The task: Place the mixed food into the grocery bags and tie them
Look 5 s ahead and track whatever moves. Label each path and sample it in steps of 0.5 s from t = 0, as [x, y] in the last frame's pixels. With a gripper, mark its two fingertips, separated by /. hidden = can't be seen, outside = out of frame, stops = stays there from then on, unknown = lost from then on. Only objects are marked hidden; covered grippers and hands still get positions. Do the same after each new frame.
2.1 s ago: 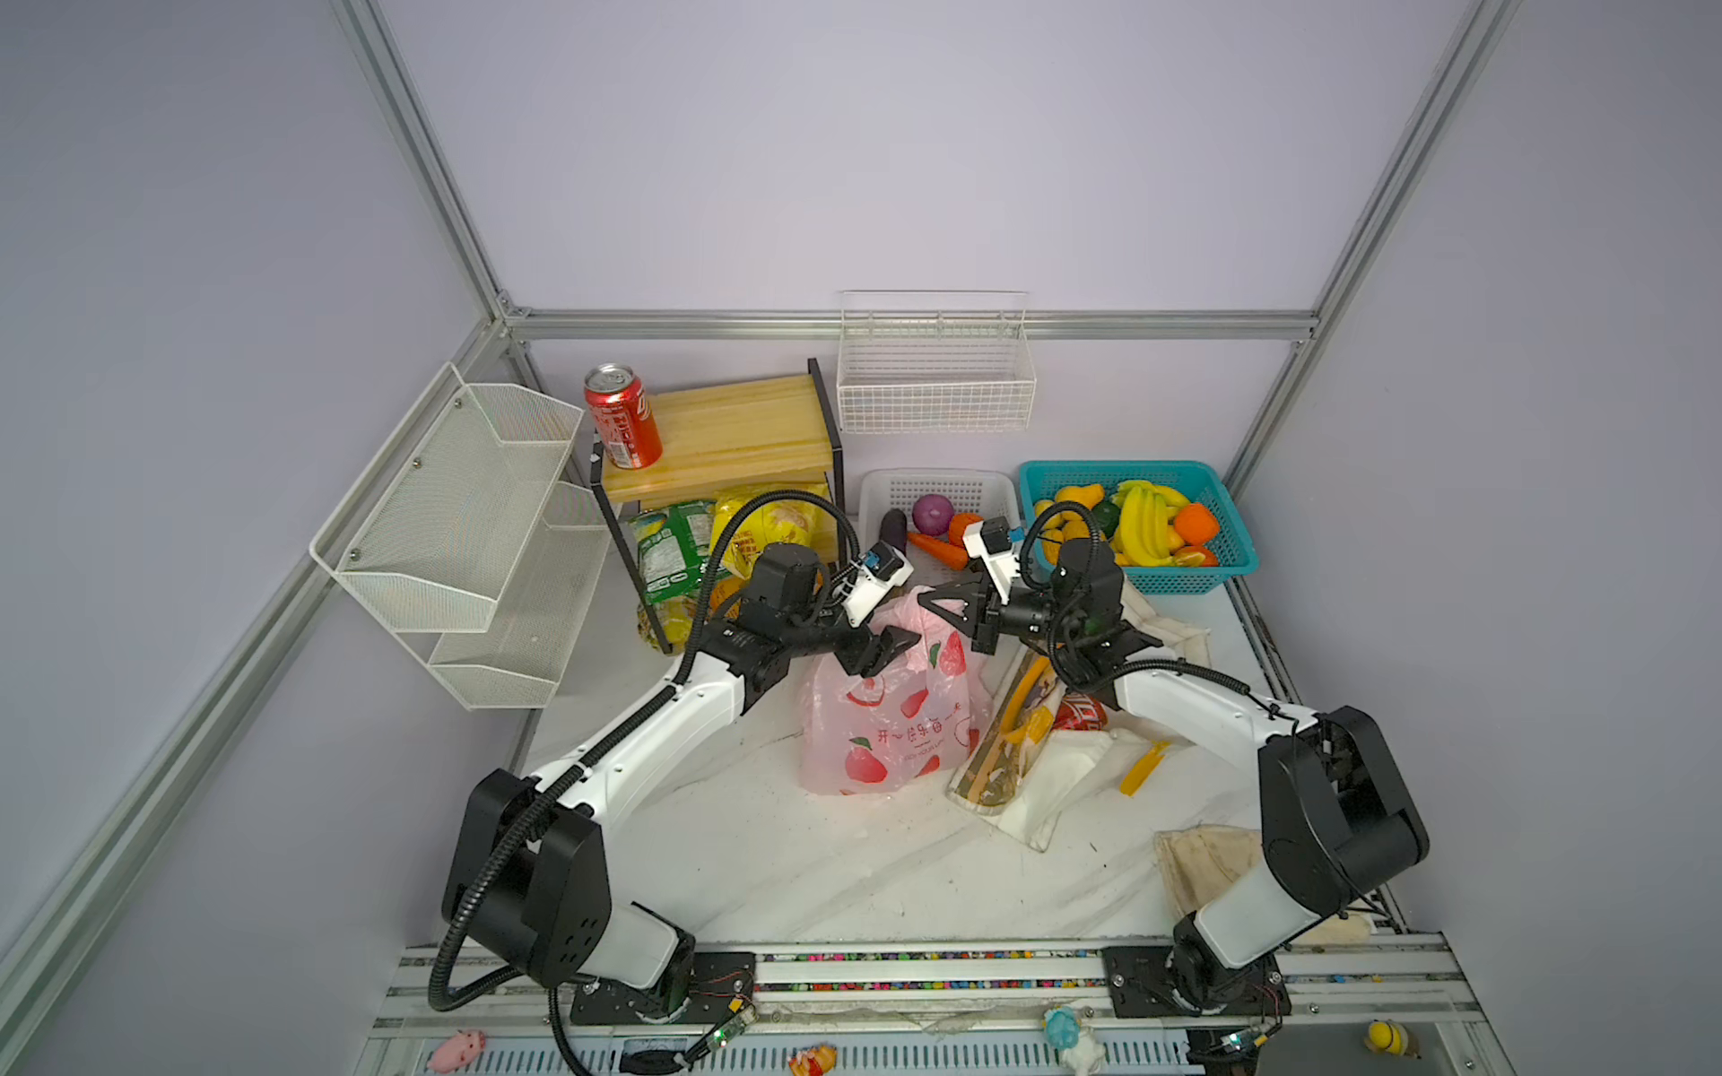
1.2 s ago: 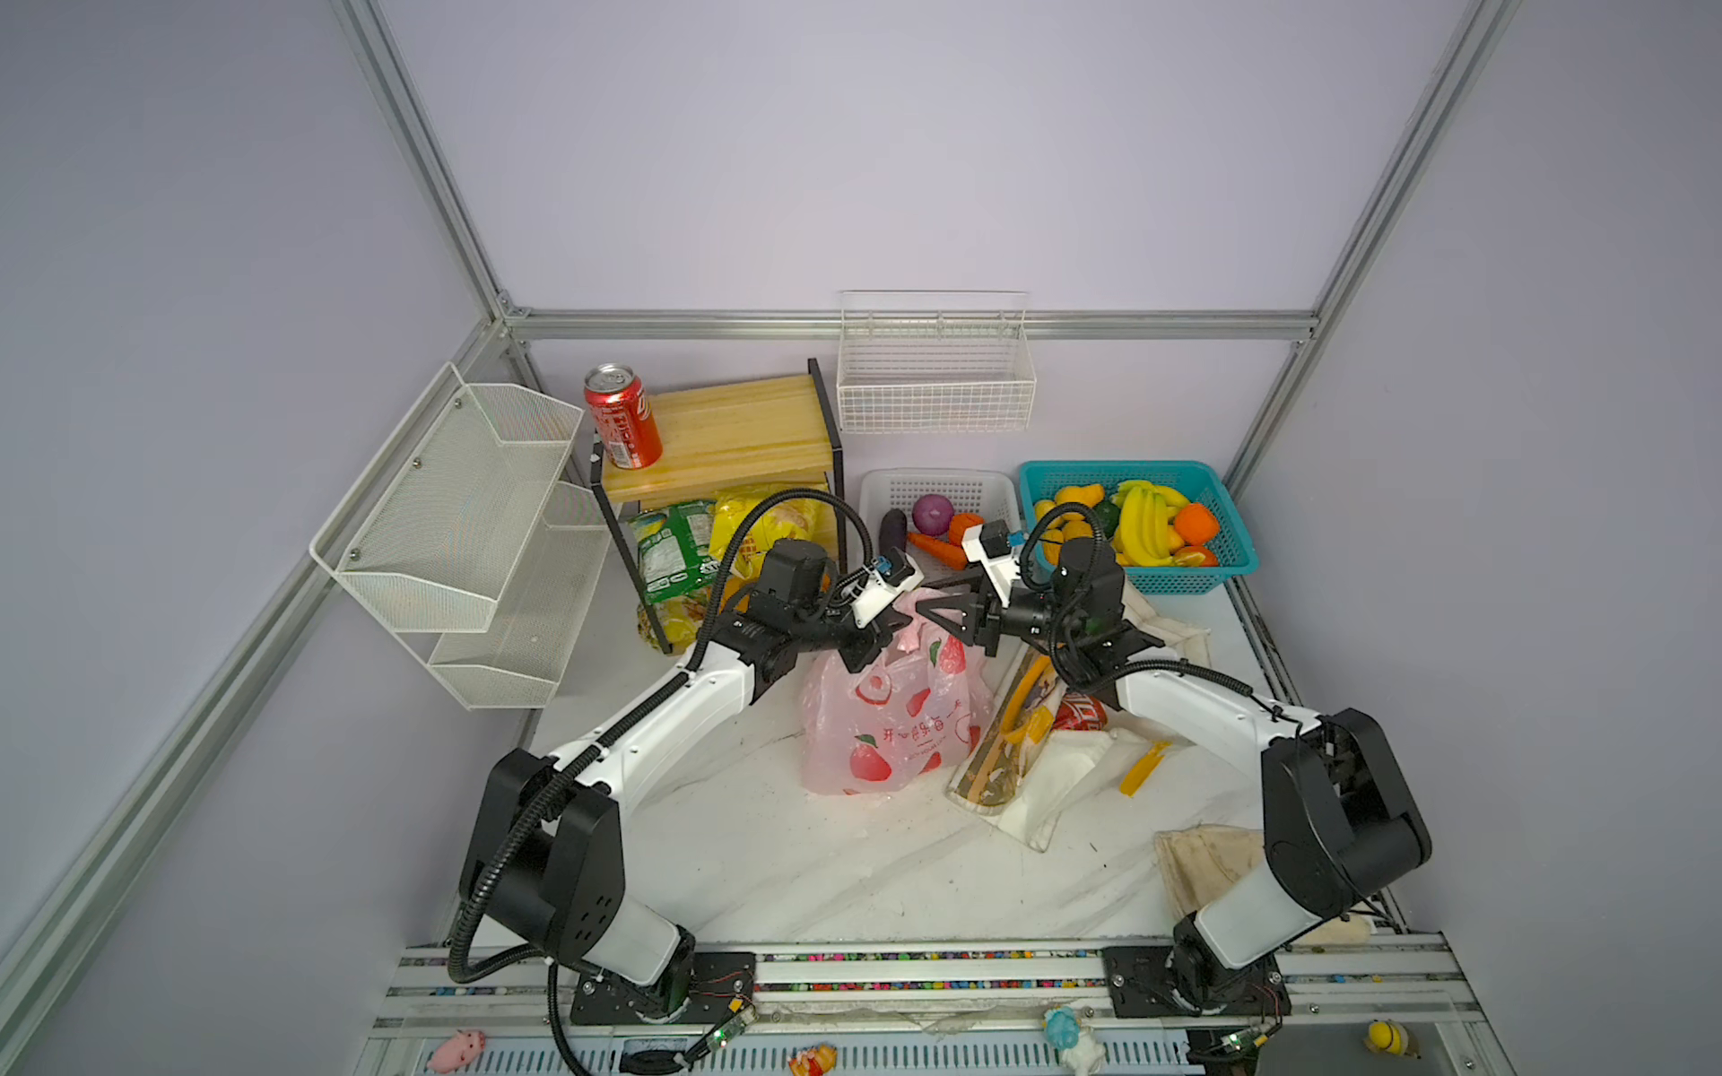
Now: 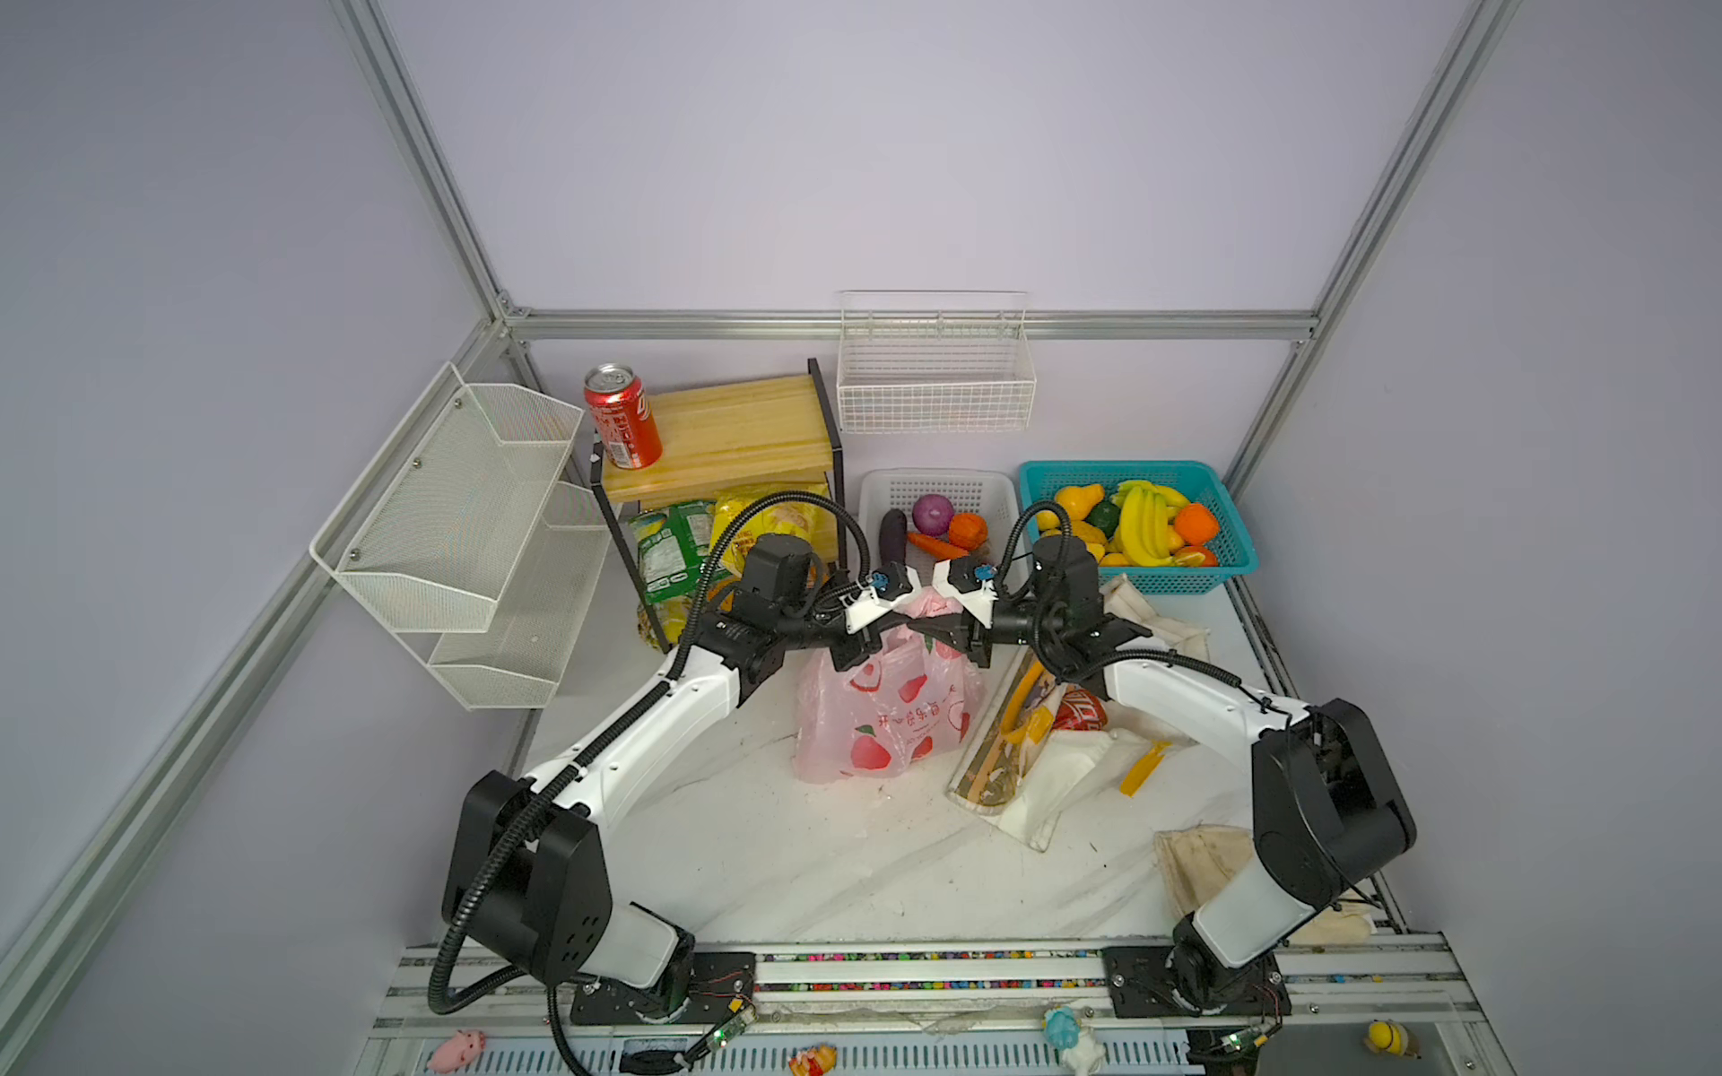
robot's left gripper: [911, 616]/[911, 616] [887, 598]/[898, 625] [892, 616]/[892, 617] [898, 610]/[899, 611] [891, 605]/[899, 618] [896, 612]/[896, 612] [897, 613]/[898, 613] [899, 617]/[899, 617] [899, 616]/[899, 618] [886, 569]/[910, 617] [924, 563]/[943, 618]
robot's right gripper: [908, 624]/[911, 611] [914, 611]/[914, 609] [922, 609]/[924, 604] [919, 608]/[920, 606] [915, 615]/[920, 601] [928, 620]/[945, 580] [932, 637]/[949, 579] [932, 619]/[952, 572] [931, 607]/[938, 591] stops

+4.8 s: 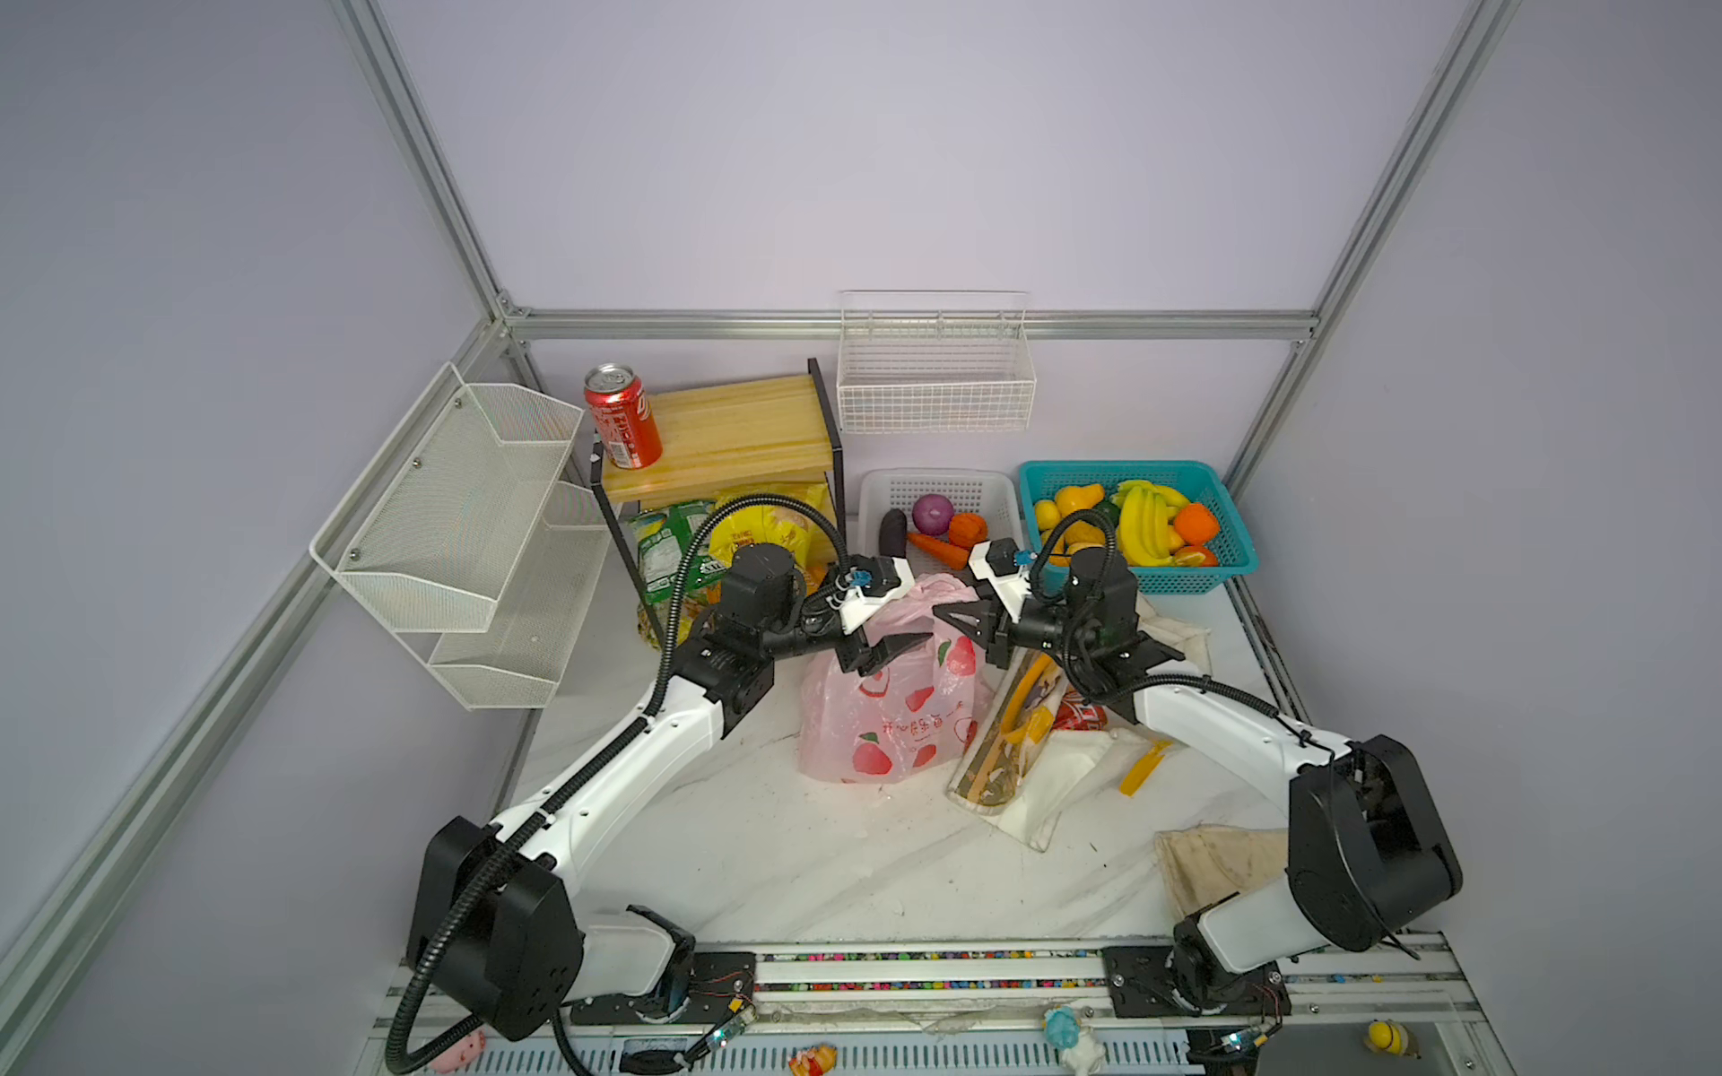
robot's left gripper: [909, 576]/[930, 632] [932, 554]/[943, 585] [923, 607]/[923, 608] [920, 620]/[920, 621] [917, 624]/[917, 625] [917, 625]/[917, 625] [907, 623]/[914, 639] [876, 589]/[899, 636] [896, 583]/[914, 618] [912, 604]/[912, 605] [912, 599]/[912, 600]

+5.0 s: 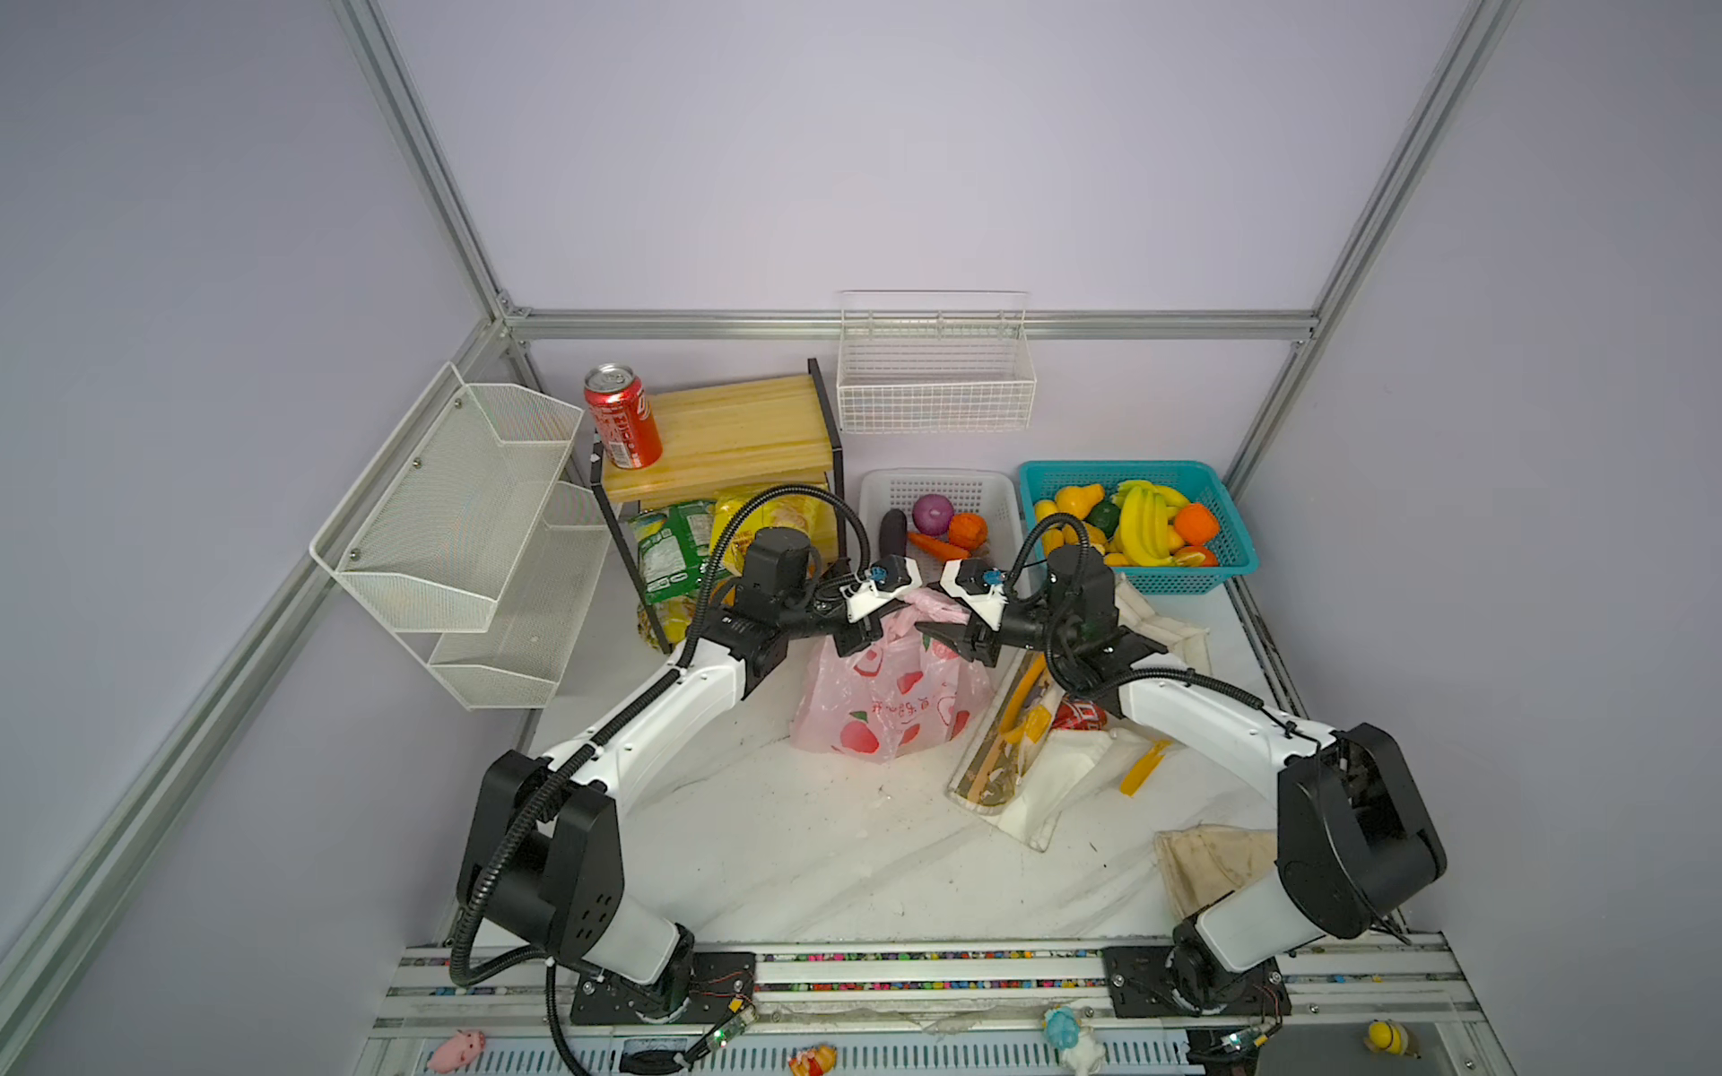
robot's left gripper: [912, 599]/[912, 600] [915, 601]/[915, 602] [889, 604]/[891, 609] [896, 614]/[896, 615] [907, 633]/[910, 638] [886, 636]/[903, 663] [880, 630]/[883, 635] [887, 641]/[891, 646] [888, 627]/[898, 644] [882, 617]/[890, 630] [888, 620]/[889, 621]
robot's right gripper: [917, 624]/[929, 588] [916, 606]/[919, 599] [919, 601]/[920, 599] [913, 586]/[914, 585] [905, 599]/[906, 598] [917, 604]/[917, 603] [914, 607]/[915, 606] stops

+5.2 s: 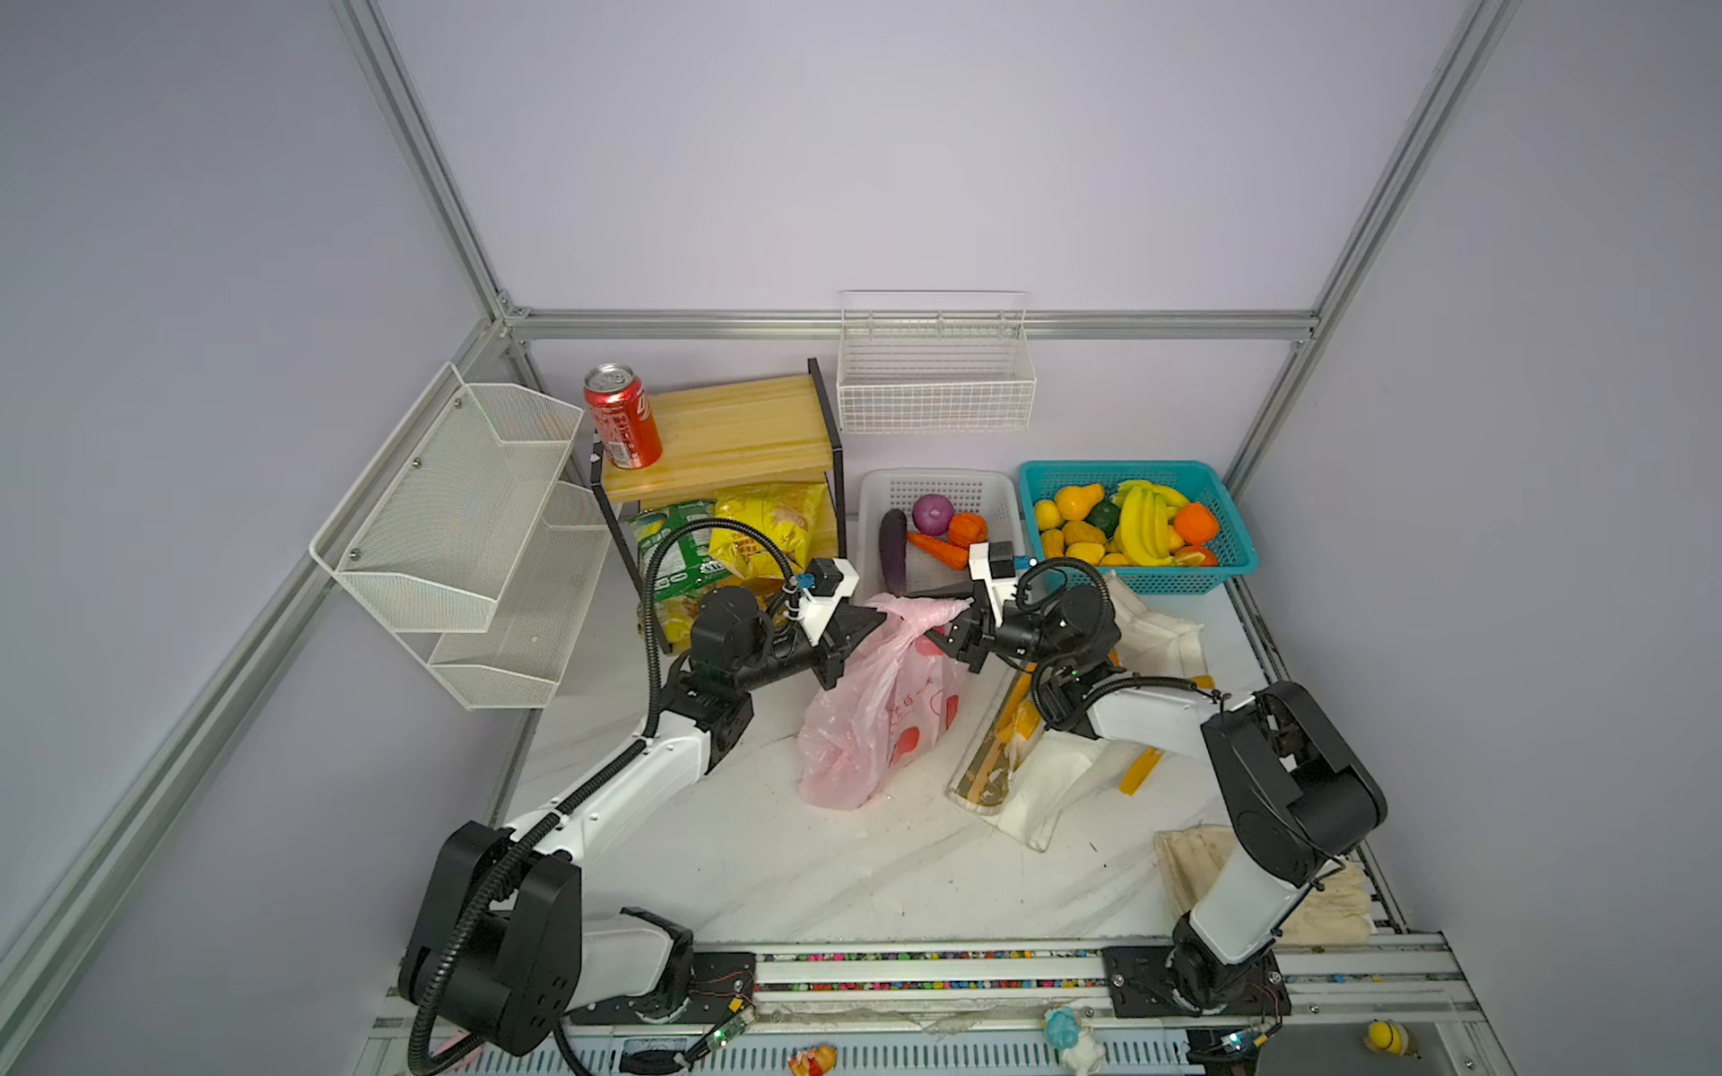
pink plastic bag: [883, 702] [883, 707] [883, 710] [889, 701] [896, 691] [901, 685] [901, 692] [900, 698] [897, 700] [895, 689] [1005, 537]
robot's left gripper: [884, 614]/[885, 615] [881, 611]/[881, 611] [882, 611]/[882, 611] [882, 611]/[883, 612] [871, 600]/[872, 601] [792, 600]/[793, 600] [755, 629]/[756, 629] [709, 610]/[737, 608] [717, 609]/[751, 606] [726, 608]/[759, 604] [816, 623]/[851, 634]
robot's right gripper: [905, 611]/[907, 599] [945, 627]/[970, 594] [955, 663]/[976, 640] [942, 652]/[962, 632] [966, 625]/[968, 624] [1007, 641]/[1008, 640] [1011, 650]/[1011, 650] [948, 627]/[991, 600] [884, 672]/[925, 636] [907, 644]/[909, 642] [1076, 453]/[1079, 452]

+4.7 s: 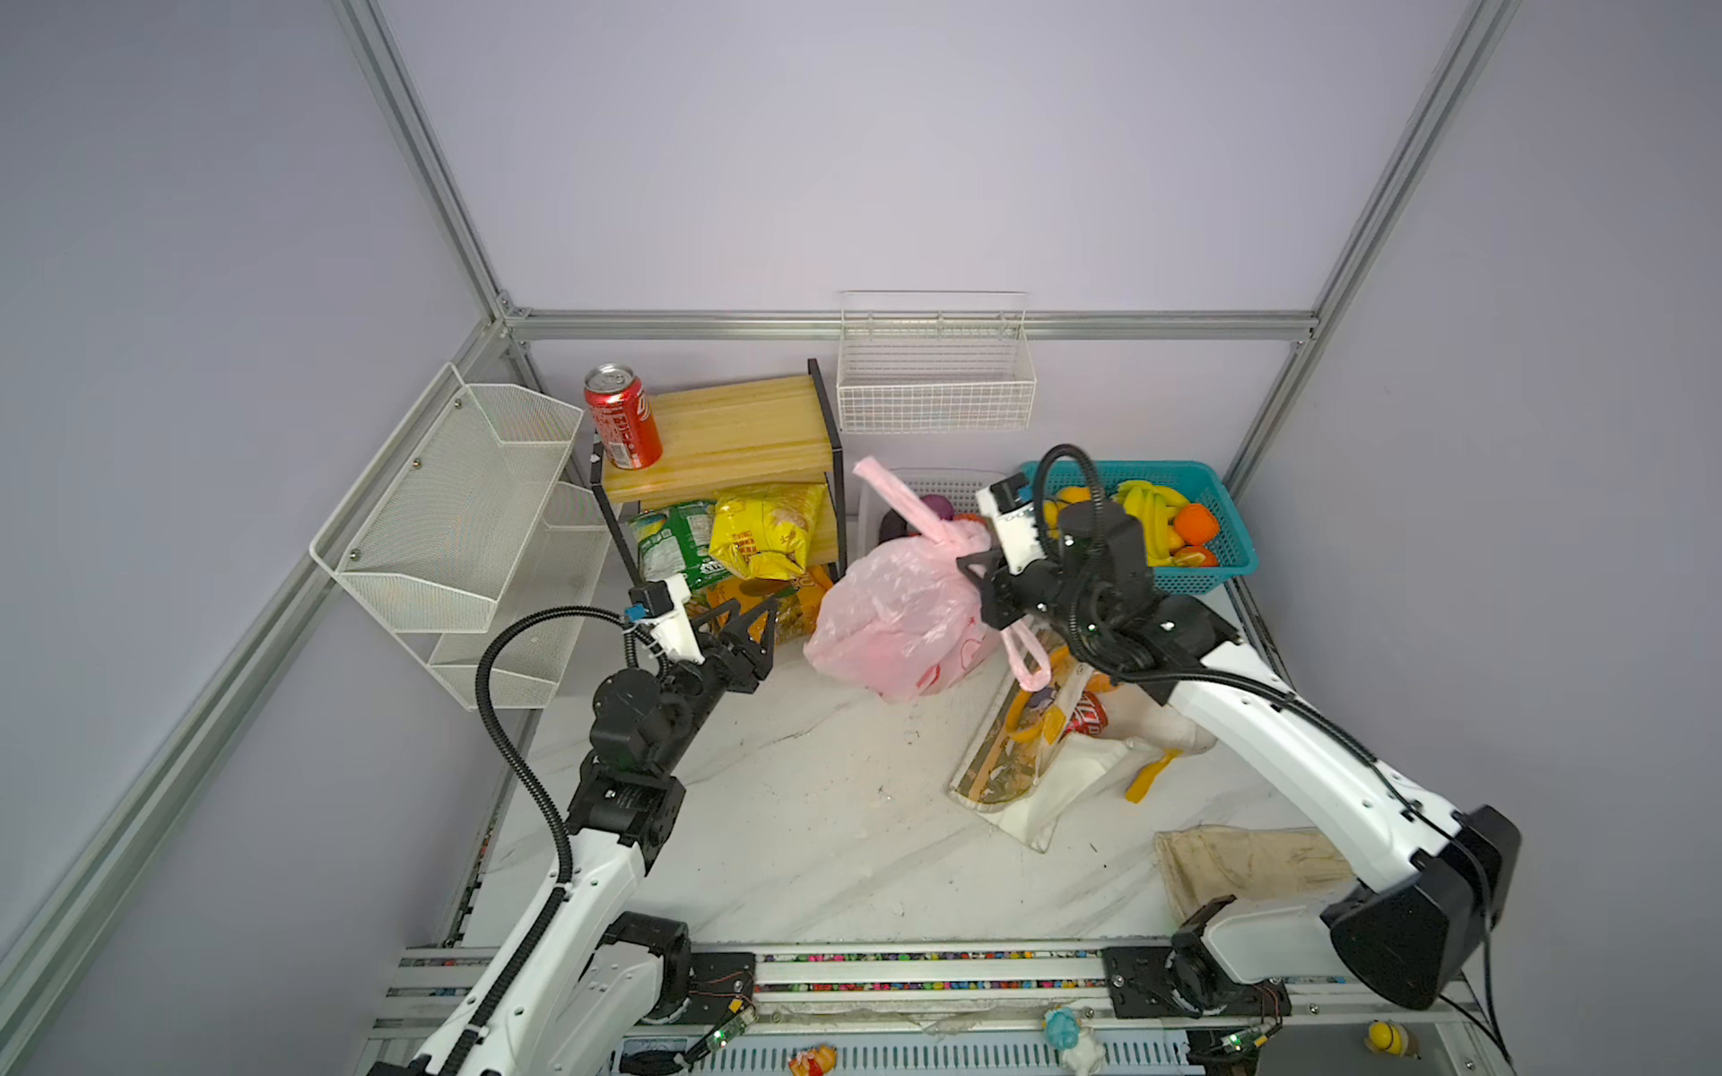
pink plastic bag: [907, 608] [1070, 489] [1146, 491] [1114, 584] [1065, 642] [1017, 689] stops
white tote bag with yellow handles: [1082, 721] [1082, 719] [1082, 718] [1060, 725] [1044, 730] [1030, 734] [1023, 733] stops
robot's left gripper: [739, 601]/[773, 602] [903, 632]/[940, 653] [1056, 669]/[1086, 692] [1017, 658]/[1018, 658] [970, 655]/[971, 655] [965, 649]/[966, 649] [947, 647]/[947, 647] stops
robot's right gripper: [958, 563]/[960, 562] [1145, 428]/[1148, 428] [1220, 453]/[1224, 453] [1181, 543]/[1185, 543] [1086, 607]/[1089, 606] [1017, 665]/[1018, 664] [1037, 663]/[1049, 660] [1002, 664]/[1027, 659] [1029, 630]/[1085, 626] [1097, 685]/[1153, 697] [1104, 697]/[1153, 712]

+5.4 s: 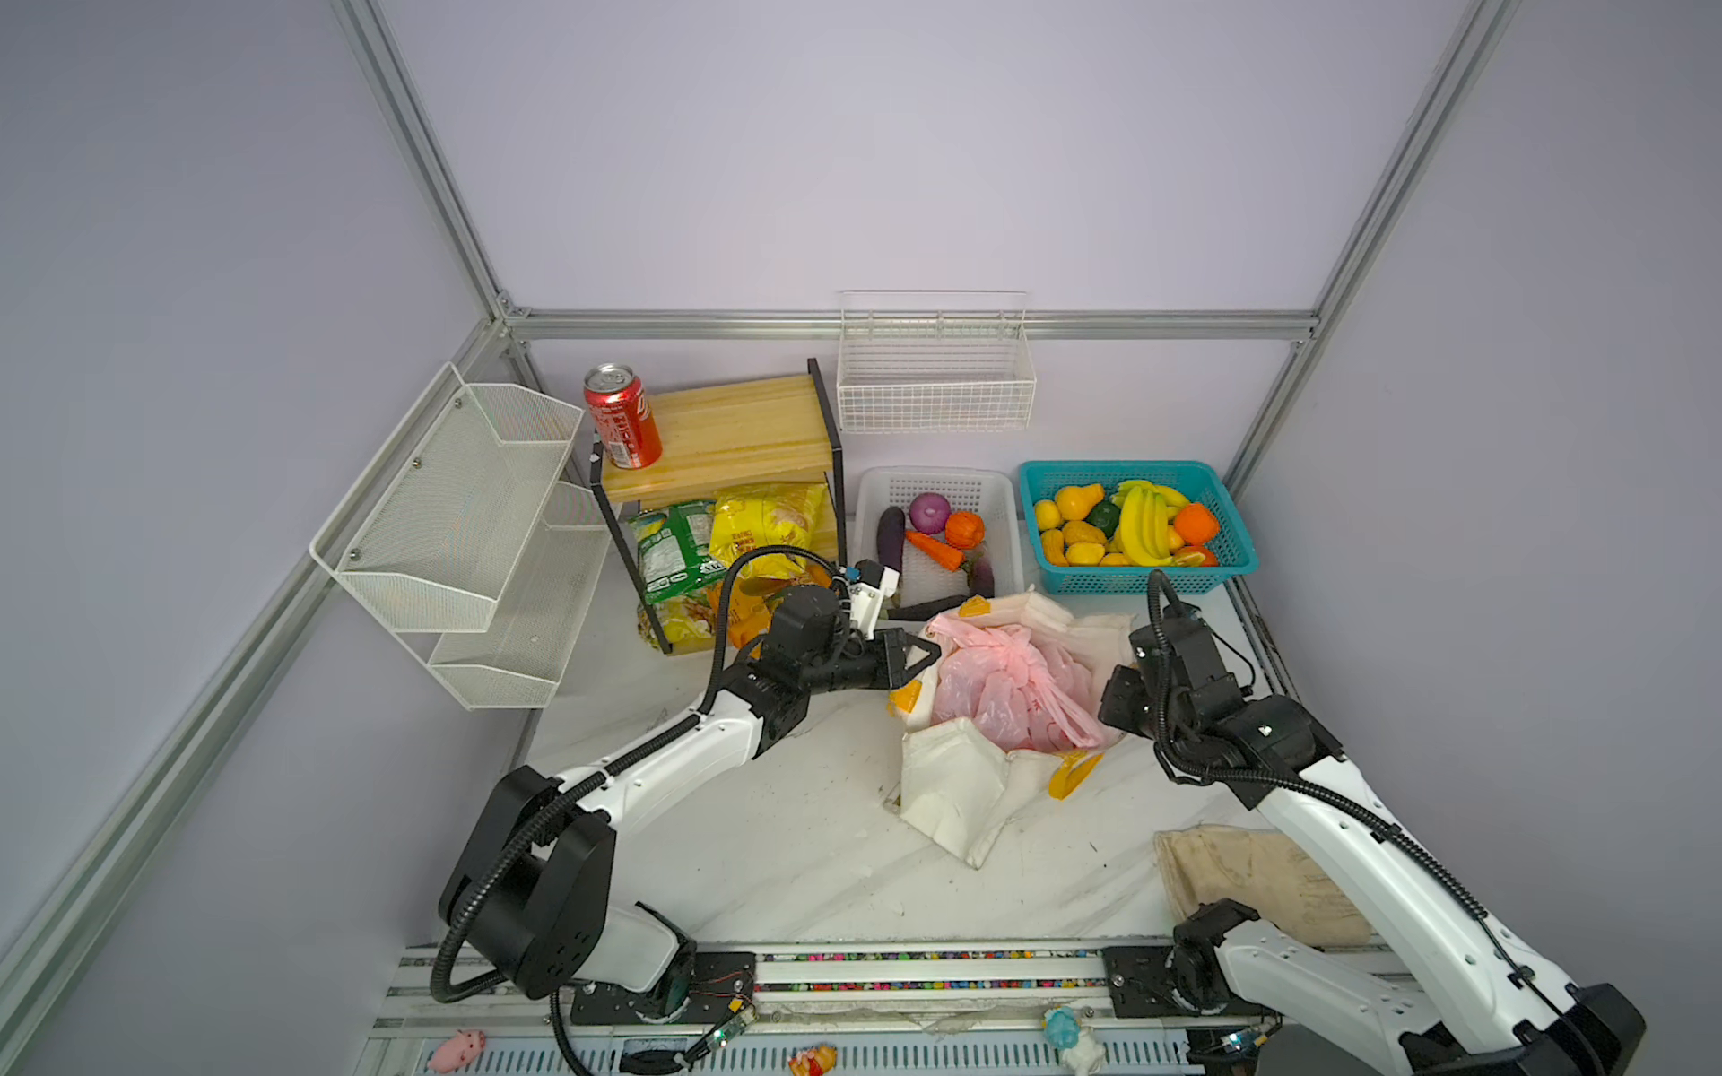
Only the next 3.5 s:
robot's left gripper: [938, 649]/[938, 649] [936, 674]/[937, 674] [925, 675]/[925, 675] [877, 617]/[916, 631] [657, 621]/[728, 609] [642, 660]/[709, 649] stops
robot's right gripper: [1123, 689]/[1127, 690] [1104, 682]/[1108, 683] [1095, 636]/[1149, 644] [1125, 551]/[1205, 568] [1166, 602]/[1231, 625] [1129, 612]/[1191, 625] [1113, 627]/[1174, 637] [1100, 614]/[1162, 620]

